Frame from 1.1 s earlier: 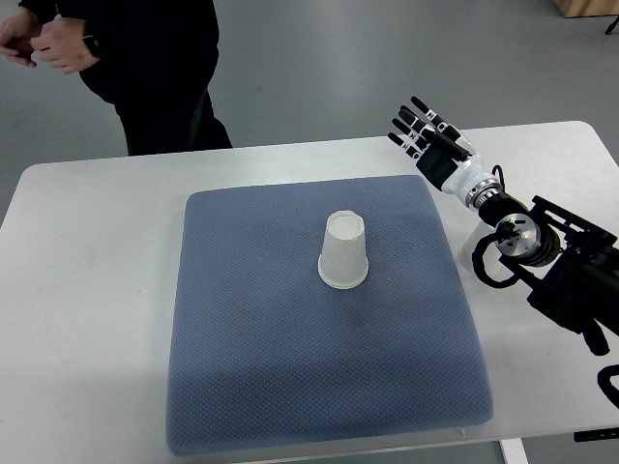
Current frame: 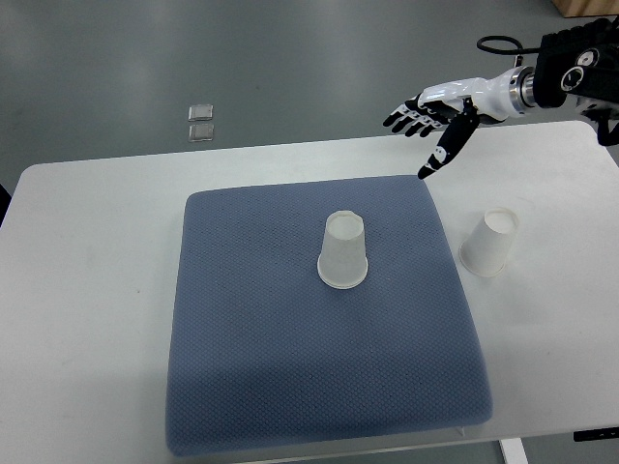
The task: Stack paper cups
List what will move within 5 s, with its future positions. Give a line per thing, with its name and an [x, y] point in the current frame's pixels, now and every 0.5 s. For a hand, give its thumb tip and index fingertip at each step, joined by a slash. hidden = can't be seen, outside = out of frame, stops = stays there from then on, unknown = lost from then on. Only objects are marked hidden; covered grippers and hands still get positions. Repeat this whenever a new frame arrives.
white paper cup: [488, 243] [488, 243] [488, 243] [488, 243] [488, 243] [488, 243] [488, 242] [489, 227] [506, 150] [487, 90] [388, 112]
five-fingered robot hand: [421, 176]/[385, 124] [499, 163]/[433, 124] [534, 173]/[468, 132] [517, 212]/[470, 168] [516, 234]/[476, 191] [516, 246]/[482, 204] [503, 249]/[472, 215] [503, 232]/[477, 208] [523, 154]/[491, 130] [507, 92]/[467, 68] [405, 114]/[368, 88]

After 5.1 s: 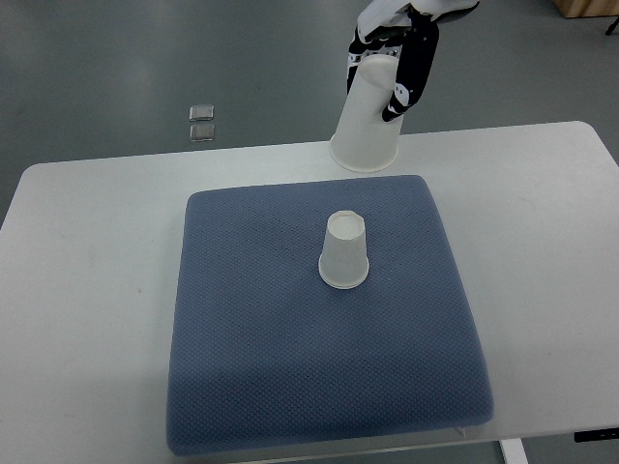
white paper cup: [369, 116] [353, 160] [339, 190] [341, 197] [343, 203] [343, 210] [340, 217] [340, 225] [342, 240] [343, 246] [343, 246]
five-fingered robot hand: [386, 118]/[349, 92] [368, 162]/[337, 136] [353, 192]/[324, 166] [354, 199]/[326, 173] [355, 206]/[327, 180] [355, 214]/[327, 188] [353, 221]/[324, 195] [353, 230]/[322, 202] [353, 226]/[319, 190] [346, 115]/[336, 80] [372, 35]/[387, 12]

